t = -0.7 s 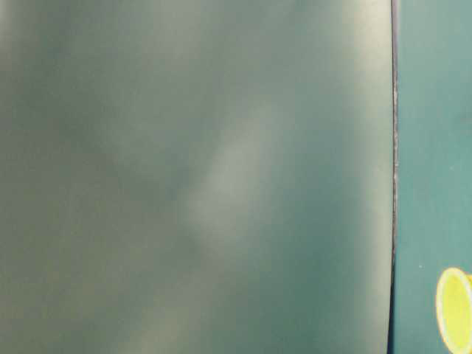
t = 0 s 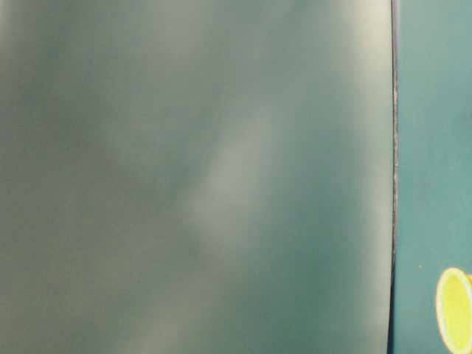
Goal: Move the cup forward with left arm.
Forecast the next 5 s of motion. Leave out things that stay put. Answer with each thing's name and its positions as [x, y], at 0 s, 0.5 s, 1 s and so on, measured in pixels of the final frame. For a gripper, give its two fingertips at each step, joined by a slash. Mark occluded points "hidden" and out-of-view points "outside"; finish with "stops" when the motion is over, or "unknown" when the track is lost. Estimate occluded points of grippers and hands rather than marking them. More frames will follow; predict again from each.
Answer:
gripper: outside outside outside outside outside outside [466, 344]/[471, 352] [466, 331]/[471, 350] [465, 318]/[471, 349] [465, 307]/[471, 341] [463, 313]/[471, 344]

